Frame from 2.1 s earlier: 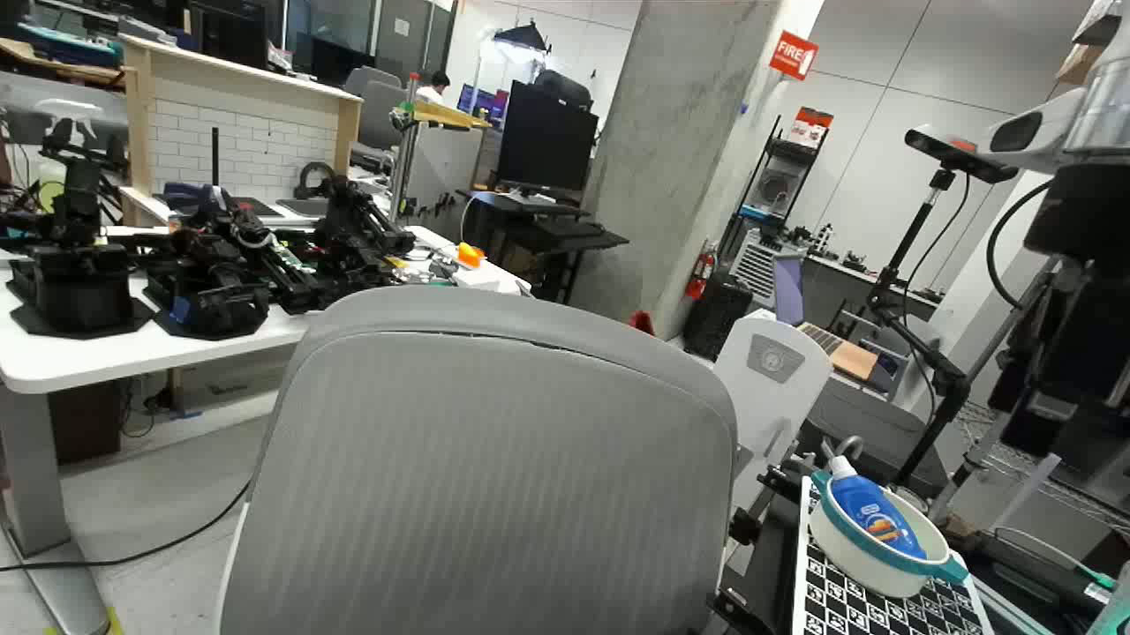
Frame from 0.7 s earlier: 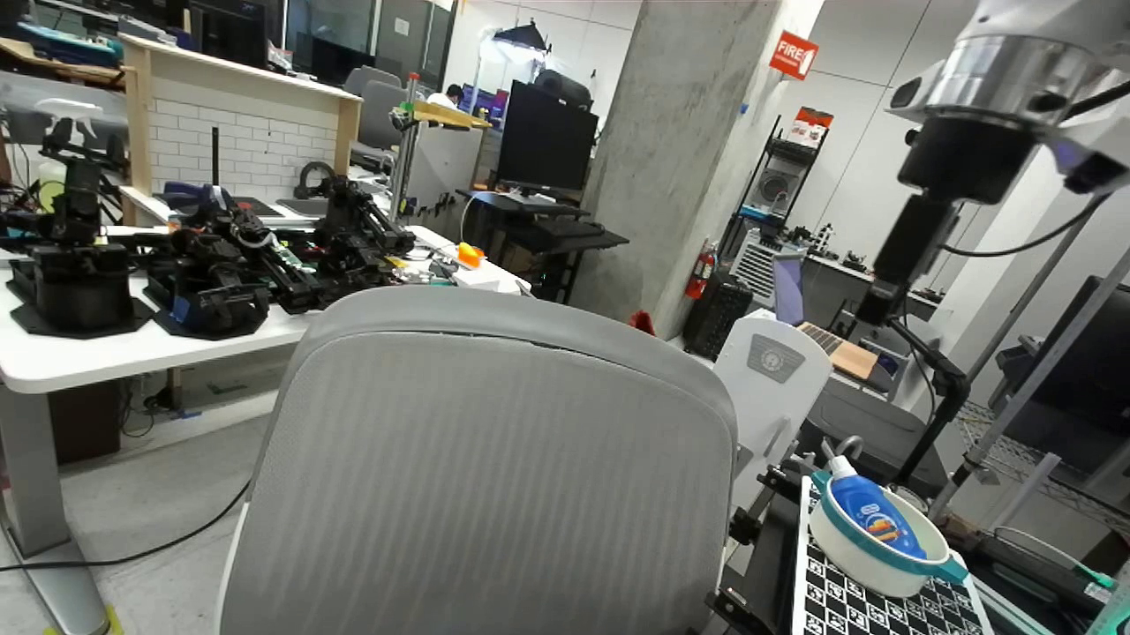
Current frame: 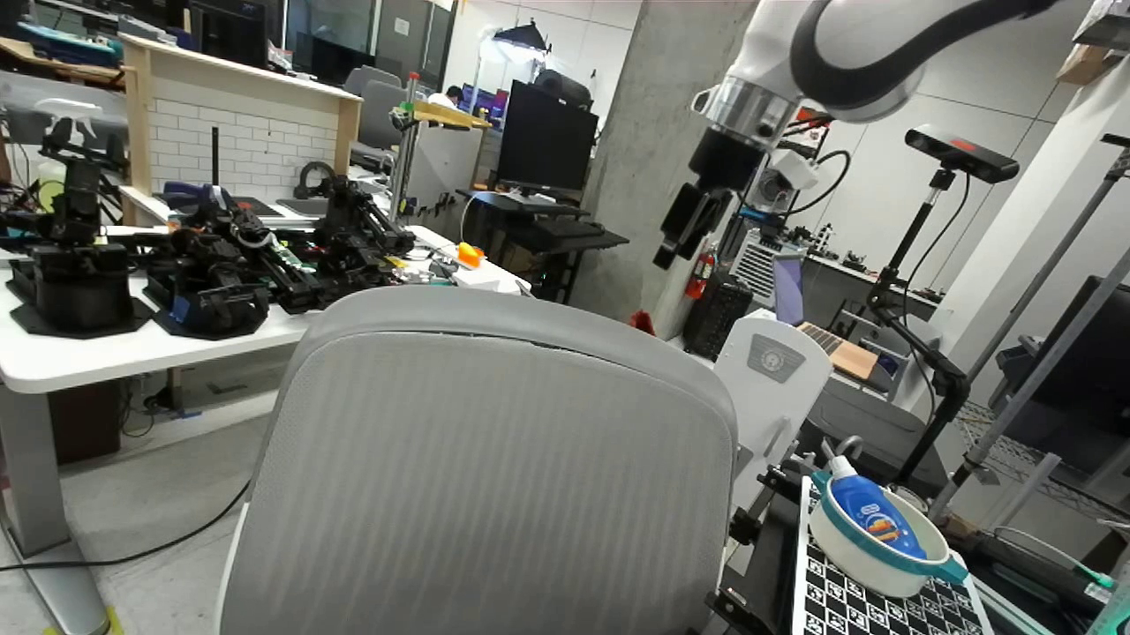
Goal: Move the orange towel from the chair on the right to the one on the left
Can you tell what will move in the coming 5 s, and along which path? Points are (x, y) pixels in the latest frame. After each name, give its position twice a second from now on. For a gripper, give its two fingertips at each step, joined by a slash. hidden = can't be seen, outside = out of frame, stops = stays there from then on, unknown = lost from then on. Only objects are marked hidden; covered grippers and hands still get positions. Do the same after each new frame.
orange towel: (611, 367) (611, 367) (611, 367) (611, 367) (611, 367) (613, 363) (616, 357) (603, 284) (573, 178) (565, 113) (552, 168)
gripper: (682, 258)/(661, 267) (627, 292)/(601, 303) (653, 284)/(612, 294) (679, 306)/(636, 322) (668, 340)/(635, 355) (646, 348)/(638, 352) (637, 323)/(635, 324) (623, 218)/(621, 218) (591, 100)/(588, 99) outside (566, 60)/(563, 59)

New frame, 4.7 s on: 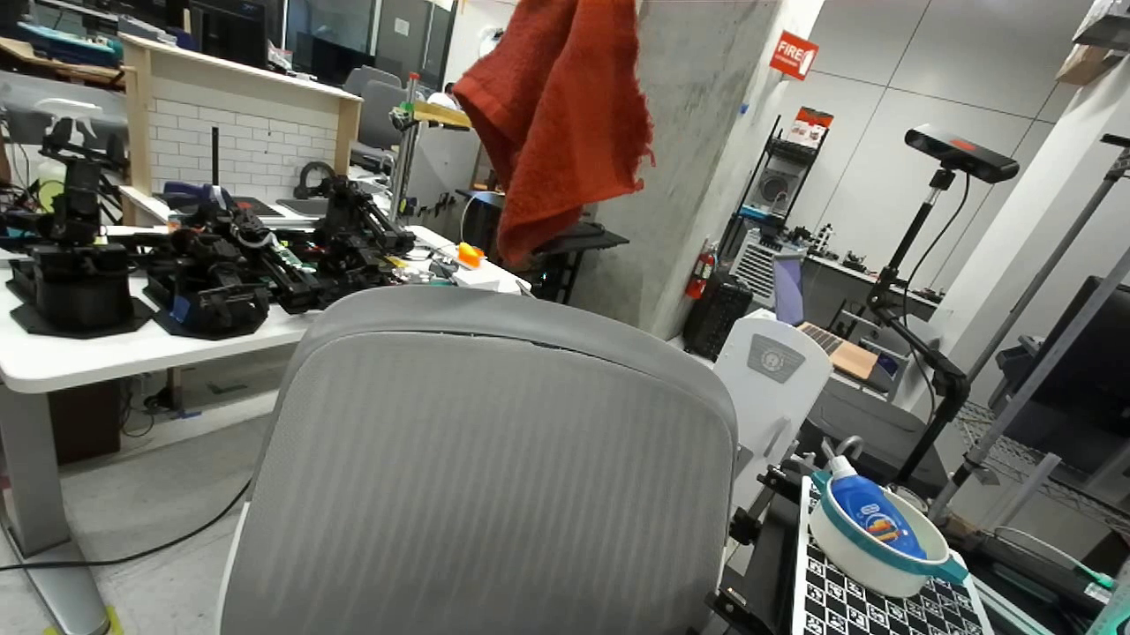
orange towel: (556, 109) (548, 219) (539, 300) (537, 334) (537, 354) (537, 356) (537, 356) (537, 356) (537, 356) (540, 366) (554, 387)
gripper: outside (555, 117)/(552, 117) (558, 200)/(556, 201) (575, 226)/(563, 233) (588, 213)/(551, 236) (591, 146)/(542, 166) (587, 122)/(535, 139) (596, 155)/(544, 178) (614, 183)/(564, 211) (634, 227)/(587, 260) (635, 257)/(600, 279)

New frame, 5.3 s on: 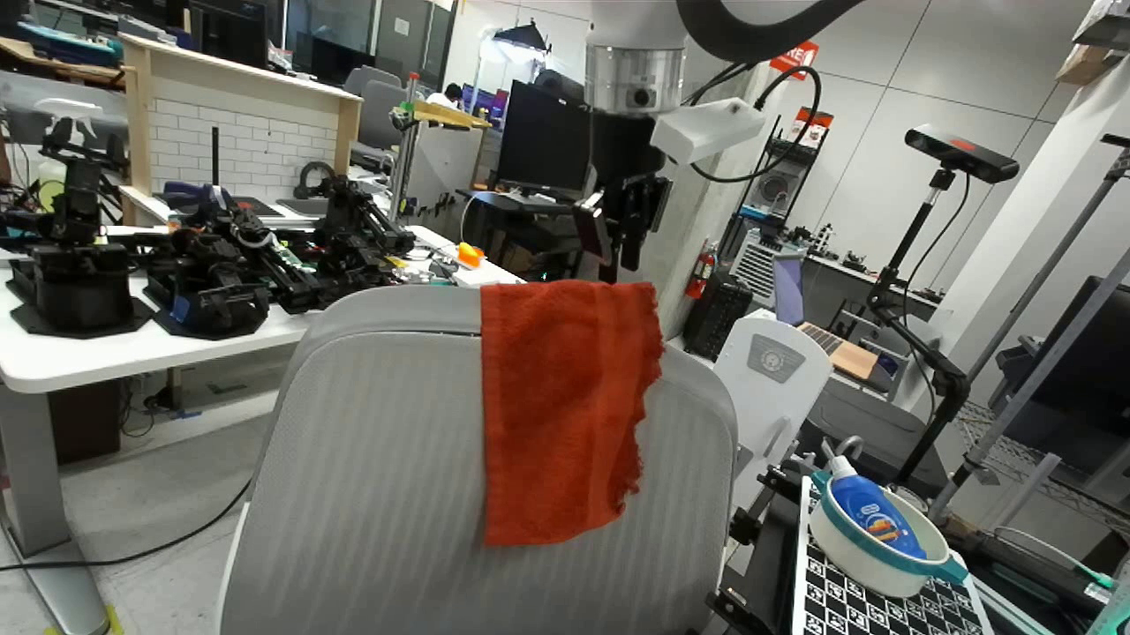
gripper: (629, 266)/(607, 279) (618, 269)/(618, 269) (615, 257)/(615, 257) (674, 270)/(653, 283) (681, 265)/(641, 288) (665, 287)/(628, 308) (666, 295)/(630, 314) (661, 301)/(624, 315) (637, 296)/(599, 306) (638, 308)/(600, 319) (624, 318)/(601, 326)

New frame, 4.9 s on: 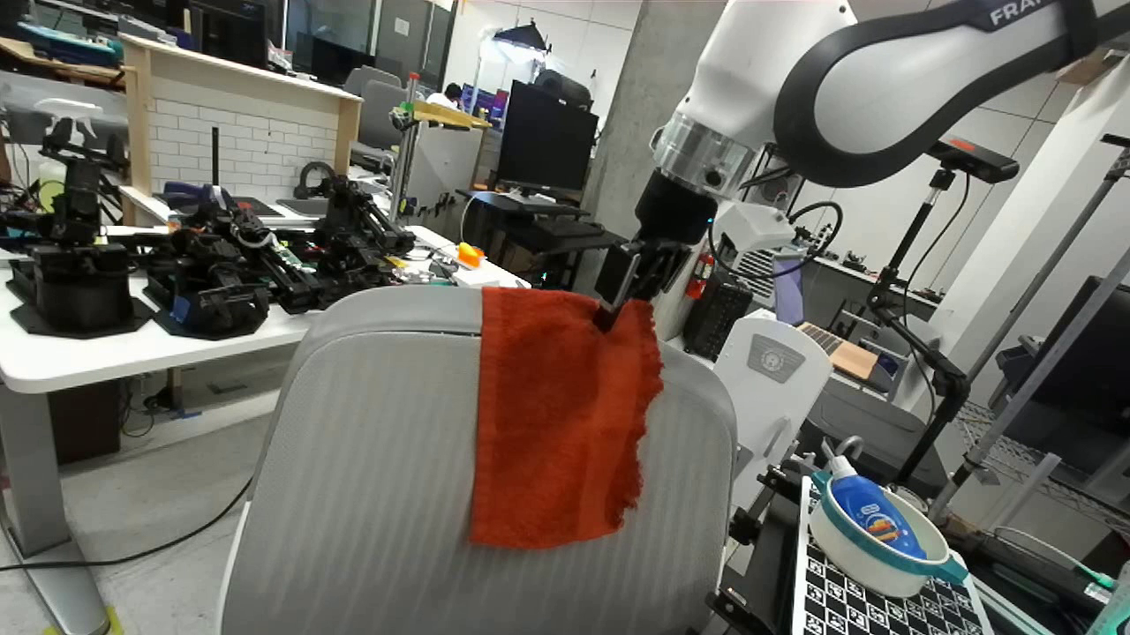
orange towel: (561, 407) (565, 402) (569, 392) (570, 284) (572, 198) (549, 201) (544, 225) (541, 251) (549, 285) (589, 344) (627, 353)
gripper: (630, 317)/(601, 326) (610, 316)/(603, 318) (605, 301)/(601, 302) (600, 188)/(595, 186) (611, 124)/(607, 122) (581, 131)/(577, 129) (541, 173)/(536, 171) (543, 185)/(537, 183) (579, 231)/(573, 230) (627, 306)/(622, 305) (661, 308)/(655, 306)

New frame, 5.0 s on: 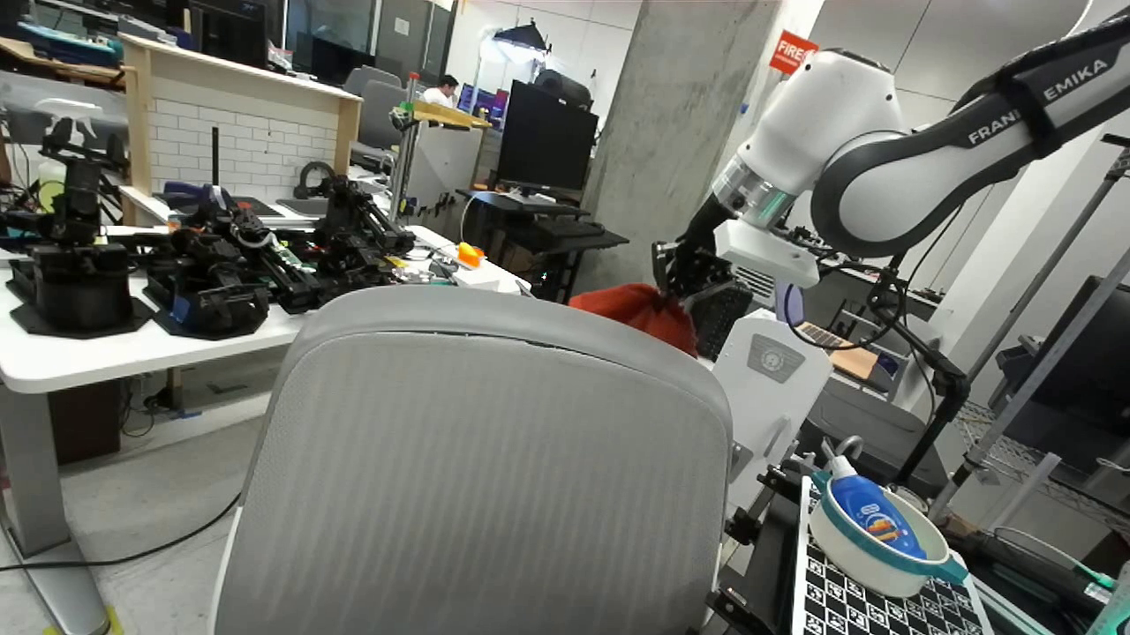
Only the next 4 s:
orange towel: (627, 353) (620, 331) (603, 338) (582, 314) (567, 299) (563, 296) (559, 325) (555, 343) (554, 346)
gripper: (661, 308)/(655, 306) (657, 279)/(652, 277) (636, 294)/(631, 293) (608, 267)/(603, 265) (590, 251)/(585, 249) (592, 247)/(586, 245) (605, 263)/(594, 260) (622, 266)/(584, 256) (619, 264)/(569, 256)

